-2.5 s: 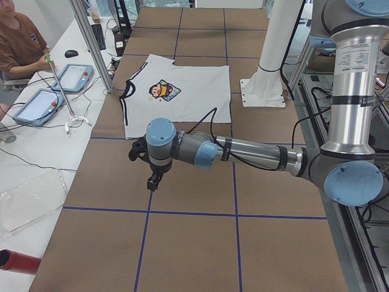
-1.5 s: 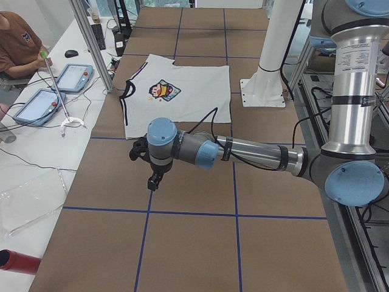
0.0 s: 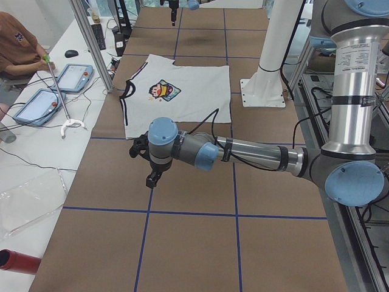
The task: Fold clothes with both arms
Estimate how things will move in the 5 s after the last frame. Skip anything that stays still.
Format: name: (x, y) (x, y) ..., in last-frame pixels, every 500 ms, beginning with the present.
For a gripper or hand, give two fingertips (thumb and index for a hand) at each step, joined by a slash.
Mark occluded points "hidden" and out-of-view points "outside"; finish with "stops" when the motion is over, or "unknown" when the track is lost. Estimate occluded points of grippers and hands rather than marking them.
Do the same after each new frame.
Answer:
robot's left gripper: (154, 185)/(166, 167) (154, 185)/(165, 167) (153, 184)/(165, 166) (153, 184)/(165, 166) (153, 184)/(165, 166) (153, 184)/(165, 166) (152, 183)/(164, 165) (152, 182)/(164, 164) (152, 181)/(164, 164) (152, 181)/(164, 164) (149, 175)/(159, 157)
robot's right gripper: (175, 25)/(176, 20) (159, 39)/(162, 34) (151, 49)/(154, 44) (150, 54)/(153, 49) (150, 57)/(153, 52) (150, 57)/(152, 54) (149, 56)/(149, 56) (149, 61)/(150, 61) (145, 66)/(145, 66) (144, 69)/(144, 69) (142, 71)/(145, 67)

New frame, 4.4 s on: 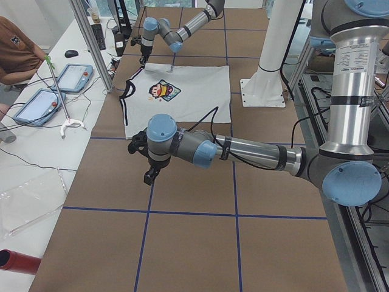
human hand on the left: outside outside outside (41, 60)/(45, 60) (41, 59)/(45, 60) (41, 58)/(45, 60) (39, 62)/(43, 63) (37, 67)/(41, 66) (36, 70)/(40, 68) outside outside
robot's left gripper: (152, 181)/(164, 164) (150, 178)/(161, 160) (148, 153)/(155, 136) (138, 136)/(143, 122) (126, 142)/(130, 130) (125, 141)/(128, 131) (128, 140)/(130, 133) (129, 139)/(131, 134) (129, 135)/(130, 135) (130, 113)/(130, 113) (139, 100)/(139, 100)
robot's right gripper: (143, 68)/(143, 68) (142, 71)/(145, 68) (146, 63)/(151, 58) (163, 46)/(167, 43) (172, 40)/(176, 37) stops

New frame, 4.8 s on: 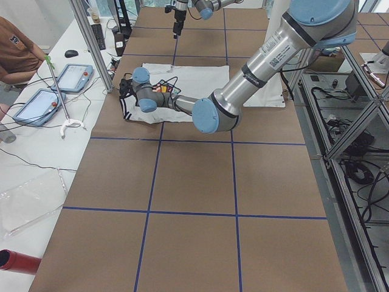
robot's left gripper: (138, 102)/(138, 102) (138, 102)/(138, 102) (137, 102)/(137, 101) (144, 99)/(145, 91) (166, 99)/(168, 89) (177, 104)/(179, 93) (180, 104)/(181, 93) (180, 105)/(182, 94) (180, 106)/(182, 95) (180, 106)/(182, 95) (185, 108)/(185, 97)
robot's right gripper: (175, 39)/(179, 36) (175, 40)/(179, 36) (176, 42)/(180, 38) (180, 49)/(185, 46) (203, 60)/(209, 55) (219, 66)/(226, 62) (223, 66)/(230, 63) (224, 68)/(232, 64) (224, 69)/(231, 65) (225, 68)/(229, 67) (226, 65)/(226, 65)

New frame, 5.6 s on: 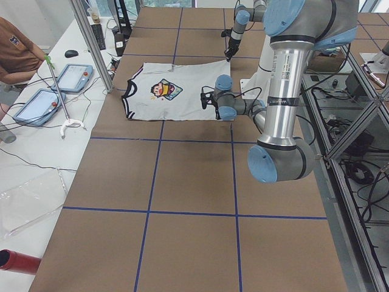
white printed T-shirt: (180, 92) (180, 92) (181, 91) (182, 91) (183, 90) (183, 89) (178, 88) (172, 87) (168, 87) (166, 89) (164, 90)
robot's left gripper: (215, 118)/(213, 105) (232, 119)/(229, 108) (234, 121)/(231, 111) (234, 121)/(232, 113) (233, 117)/(233, 117) (238, 103)/(238, 103) (232, 89)/(232, 89) (192, 91)/(192, 91) (163, 99)/(163, 99) (149, 109)/(149, 109) (143, 112)/(143, 112)
robot's right gripper: (228, 61)/(228, 61) (228, 61)/(228, 61) (228, 61)/(228, 60) (228, 60)/(228, 60) (228, 60)/(228, 60) (230, 54)/(230, 54) (221, 47)/(222, 47) (193, 51)/(194, 51) (173, 52)/(173, 52) (161, 58)/(162, 58) (158, 60)/(158, 60)

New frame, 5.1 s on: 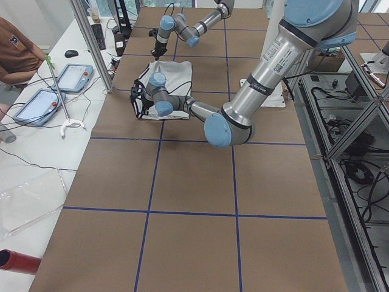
white printed T-shirt: (164, 91) (164, 91) (163, 91) (163, 91) (163, 91) (163, 91) (164, 90) (165, 90) (176, 86) (189, 83) (201, 81)
robot's left gripper: (143, 113)/(143, 113) (141, 114)/(141, 114) (137, 118)/(138, 112) (139, 123)/(141, 115) (142, 124)/(143, 117) (142, 124)/(143, 117) (142, 124)/(143, 117) (142, 123)/(143, 116) (146, 118)/(147, 110) (166, 107)/(166, 98) (195, 99)/(193, 90)
robot's right gripper: (157, 60)/(157, 60) (154, 61)/(154, 60) (149, 58)/(155, 56) (167, 55)/(176, 53) (180, 62)/(188, 60) (183, 64)/(191, 62) (186, 65)/(191, 64) (190, 63)/(190, 63) (201, 59)/(201, 59) (231, 60)/(231, 60) (255, 61)/(255, 61)

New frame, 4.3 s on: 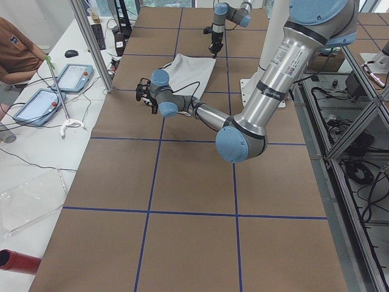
white printed T-shirt: (183, 83) (195, 82) (207, 80) (216, 79) (216, 79) (214, 80) (212, 81) (202, 84) (188, 89) (186, 91) (184, 92)
robot's left gripper: (154, 112)/(155, 104) (181, 102)/(180, 92) (205, 100)/(202, 90) (214, 105)/(210, 95) (214, 109)/(211, 101) (211, 110)/(209, 105) (205, 108)/(205, 108) (179, 107)/(179, 107) (149, 104)/(149, 104) (141, 105)/(140, 99) (148, 99)/(148, 92)
robot's right gripper: (215, 59)/(215, 58) (246, 61)/(246, 61) (252, 62)/(255, 59) (224, 55)/(233, 51) (211, 48)/(221, 47) (211, 48)/(221, 47) (210, 49)/(220, 47) (210, 49)/(220, 48) (208, 51)/(218, 50) (205, 58)/(215, 57) (207, 70)/(217, 68)

